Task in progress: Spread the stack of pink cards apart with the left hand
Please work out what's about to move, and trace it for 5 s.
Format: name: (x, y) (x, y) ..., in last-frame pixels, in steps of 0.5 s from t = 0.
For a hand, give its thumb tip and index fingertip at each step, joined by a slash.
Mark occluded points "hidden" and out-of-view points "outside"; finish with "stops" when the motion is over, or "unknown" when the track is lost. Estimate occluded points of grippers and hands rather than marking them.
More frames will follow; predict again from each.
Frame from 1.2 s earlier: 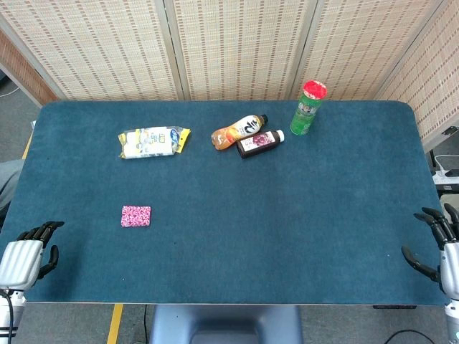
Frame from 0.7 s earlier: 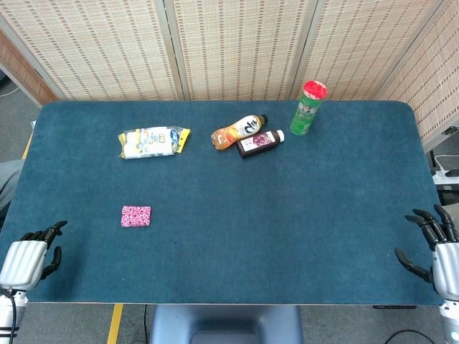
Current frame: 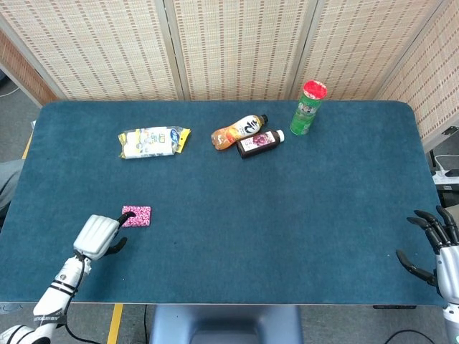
pink patterned card: (136, 216) (136, 216) (136, 216) (136, 216) (136, 216) (136, 217) (119, 218) (95, 221) (85, 224) stops
left robot hand: (125, 239)/(135, 214) (138, 231)/(143, 204) (139, 229)/(142, 203) (135, 227)/(138, 202) (133, 226)/(135, 202) (132, 227)/(133, 203) (116, 229)/(116, 204) (91, 232)/(90, 207) (82, 236)/(82, 209) (83, 237)/(86, 205) (111, 233)/(114, 203)
right robot hand: (397, 252)/(407, 219) (395, 252)/(404, 219) (394, 253)/(403, 220) (393, 253)/(402, 220) (393, 253)/(401, 221) (392, 254)/(400, 221) (391, 254)/(399, 221) (390, 254)/(396, 221) stops

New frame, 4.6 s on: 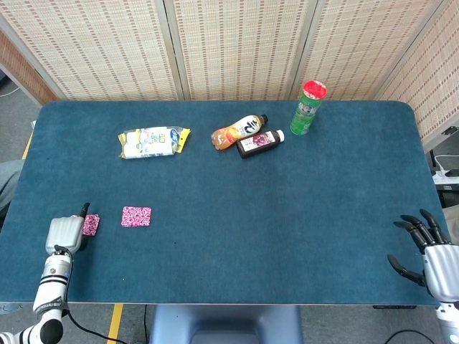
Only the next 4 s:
pink patterned card: (136, 216) (136, 216) (136, 216) (136, 216) (136, 216) (135, 216) (105, 233) (83, 252) (85, 252)
left robot hand: (85, 237)/(88, 204) (118, 232)/(121, 203) (137, 228)/(141, 203) (138, 226)/(141, 201) (133, 226)/(134, 203) (131, 227)/(133, 203) (102, 244)/(104, 219) (80, 264)/(80, 239) (79, 266)/(80, 231)

